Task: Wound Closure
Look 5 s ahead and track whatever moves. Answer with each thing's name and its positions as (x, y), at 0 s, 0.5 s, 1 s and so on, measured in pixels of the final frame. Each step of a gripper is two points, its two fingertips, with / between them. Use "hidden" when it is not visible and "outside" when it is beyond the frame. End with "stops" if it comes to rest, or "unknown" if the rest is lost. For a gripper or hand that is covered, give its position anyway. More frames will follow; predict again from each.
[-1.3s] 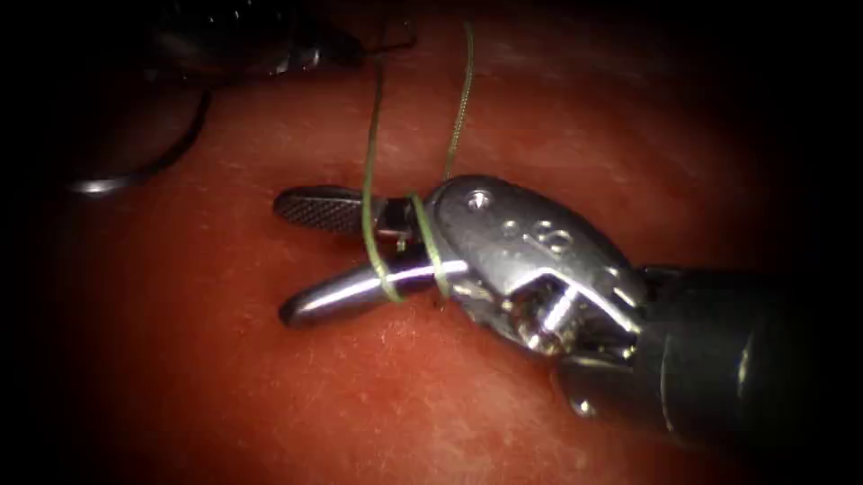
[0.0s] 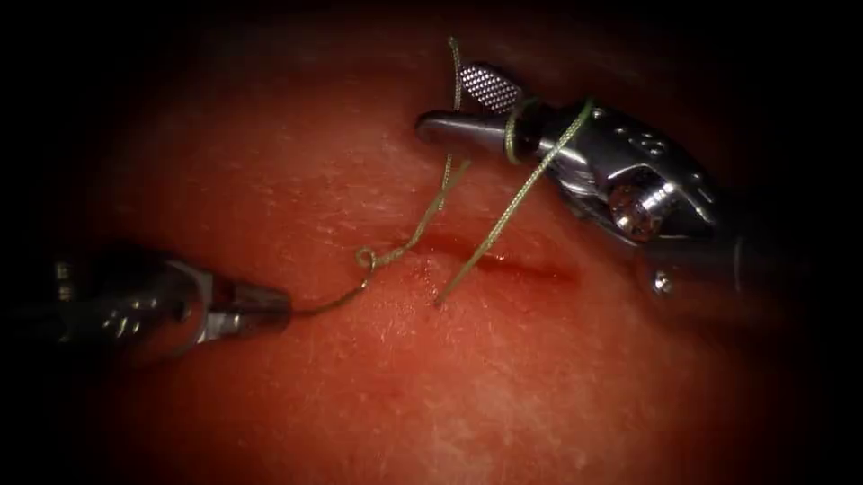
green suture thread: (472, 189) (458, 193) (445, 198) (431, 202) (434, 195) (436, 199) (439, 214) (446, 206) (438, 194) (423, 188) (434, 202)
left gripper: (290, 303)/(289, 321) outside outside outside outside outside outside outside outside outside (274, 156)/(264, 283)
right gripper: (462, 71)/(418, 127) (461, 135)/(429, 177) (460, 199)/(440, 228) (458, 263)/(450, 279) (437, 313)/(429, 327) (427, 340)/(418, 356) (415, 377)/(407, 392) (428, 374)/(403, 426) (466, 352)/(415, 466) (500, 338)/(447, 459) (495, 341)/(444, 454)

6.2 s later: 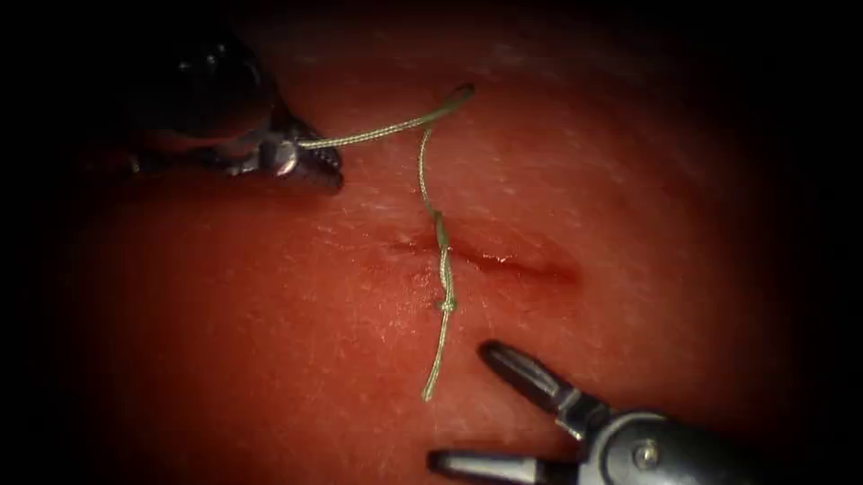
green suture thread: (425, 202) (425, 202) (426, 196) (426, 191) (426, 190) (428, 191) (437, 201) (445, 211) (448, 219) (437, 222) (442, 216)
left gripper: (338, 181)/(291, 162) (329, 172)/(279, 152) (330, 132)/(288, 118) (336, 105)/(303, 97) (341, 101)/(313, 94) (345, 97)/(321, 92) outside outside outside outside outside
right gripper: (480, 349)/(430, 461) (476, 351)/(425, 462) (474, 361)/(423, 461) (460, 367)/(421, 439) (438, 366)/(418, 403) (420, 368)/(416, 378) (416, 383)/(412, 393) (412, 397)/(408, 409) (406, 412)/(401, 424) (380, 449)/(375, 465) (499, 406)/(472, 483)

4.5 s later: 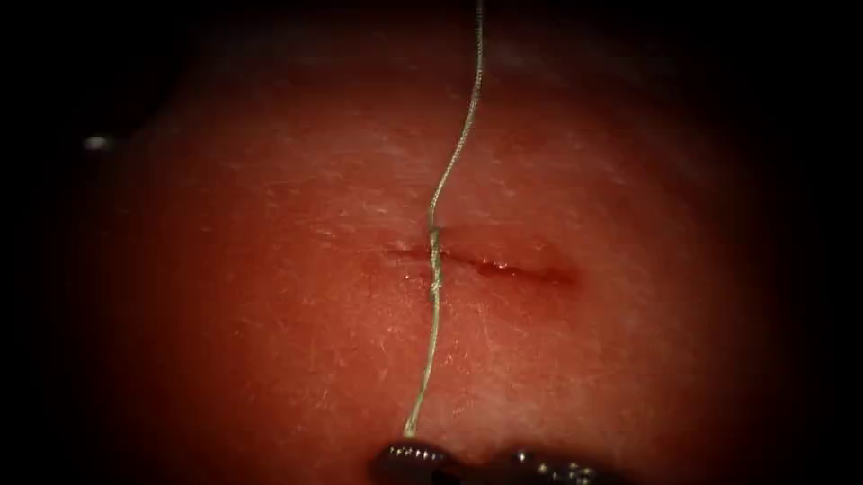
green suture thread: (437, 222) (442, 216) (429, 216) (429, 222) (438, 222) (448, 249) (442, 280) (425, 286) (378, 303) (363, 329) (351, 351)
curved suture needle: (135, 119) (135, 119) (140, 127) (151, 108) (146, 100) (146, 100) (146, 100) (146, 100) (127, 97) (135, 163) (141, 221)
left gripper: outside outside (309, 77)/(303, 93) (351, 203)/(349, 220) (411, 178)/(409, 193) (425, 199)/(421, 214) (382, 225)/(376, 241) (374, 237)/(368, 253) (299, 354)/(297, 372) outside outside
right gripper: (380, 449)/(375, 465) (499, 406)/(472, 483) (368, 203)/(363, 220) (352, 105)/(347, 123) (359, 139)/(367, 176) (382, 225)/(446, 298) (413, 373)/(484, 418) (392, 385)/(425, 416) (419, 342)/(433, 356) (432, 282)/(445, 299) (443, 226)/(455, 246)

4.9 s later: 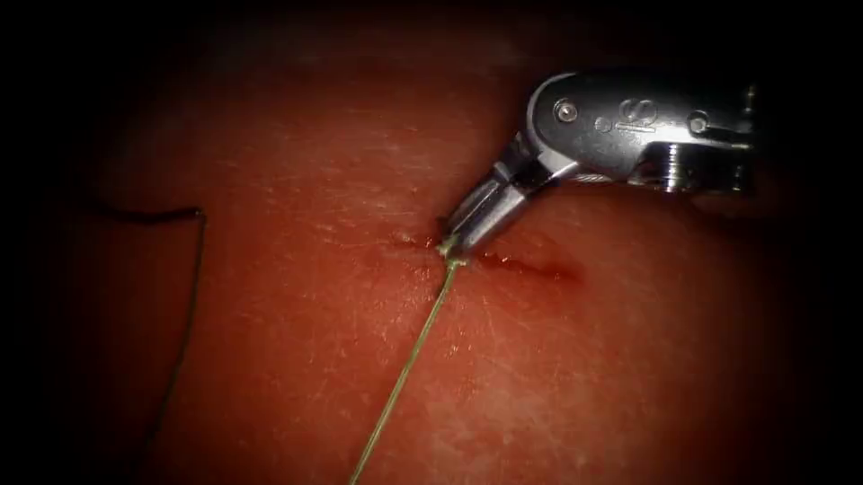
green suture thread: (351, 350) (355, 353) (360, 355) (364, 357) (392, 333) (403, 330) (405, 330) (392, 322) (392, 309) (374, 273) (375, 216)
curved suture needle: (142, 216) (139, 242) (137, 268) (135, 294) (130, 286) stops
right gripper: (442, 233)/(454, 253) (446, 198)/(456, 216) (449, 163)/(458, 178) (453, 128)/(460, 140) (439, 128)/(450, 206) (424, 179)/(420, 251) (392, 201)/(387, 235) (391, 180)/(387, 196) (419, 109)/(410, 150) (432, 88)/(423, 137) (403, 136)/(398, 166)

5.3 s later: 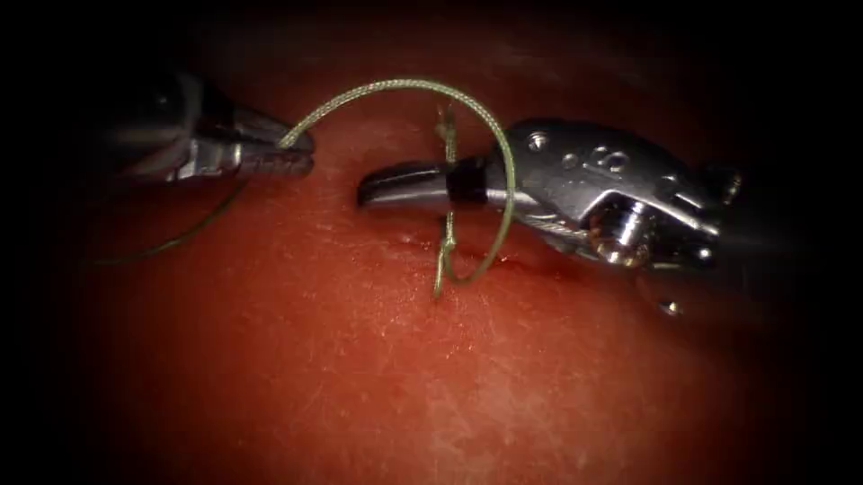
green suture thread: (411, 175) (414, 207) (414, 216) (417, 216) (418, 213) (418, 210) (431, 201) (447, 192) (446, 189) (434, 189) (419, 201)
left gripper: (313, 140)/(311, 163) (395, 204)/(393, 221) (427, 242)/(425, 258) (445, 263)/(441, 282) (448, 264)/(443, 284) (447, 261)/(442, 280) outside outside outside outside outside
right gripper: (361, 183)/(359, 201) (349, 190)/(348, 210) (378, 172)/(355, 211) (443, 139)/(382, 208) (461, 122)/(392, 183) (467, 109)/(398, 153) (464, 153)/(417, 185) (459, 211)/(439, 232) (441, 243)/(432, 259) (414, 257)/(406, 273) (420, 228)/(389, 308)

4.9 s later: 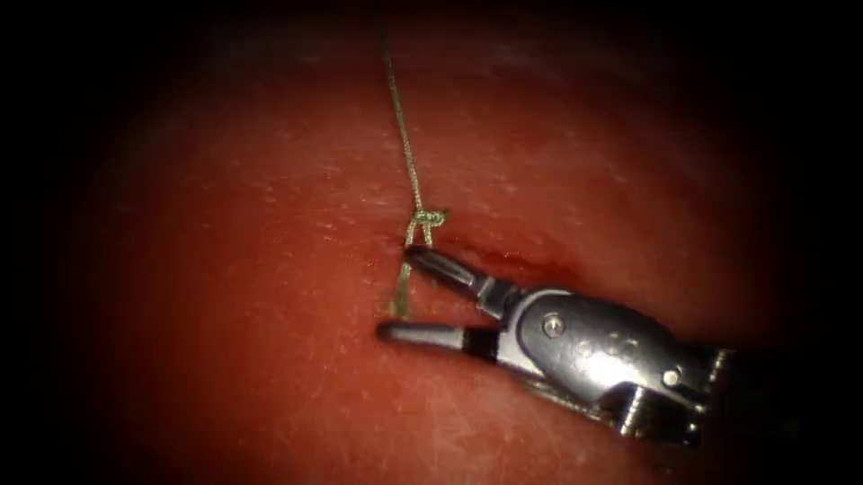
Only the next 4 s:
green suture thread: (414, 202) (441, 195) (427, 195) (425, 195) (436, 195) (460, 217) (469, 219) (473, 214) (478, 210)
right gripper: (406, 252)/(378, 330) (475, 132)/(433, 221) (421, 112)/(374, 182) (378, 122)/(333, 187) (336, 166)/(323, 190) (410, 93)/(383, 158) (468, 131)/(441, 217) (515, 205)/(494, 301) (562, 278)/(548, 385)

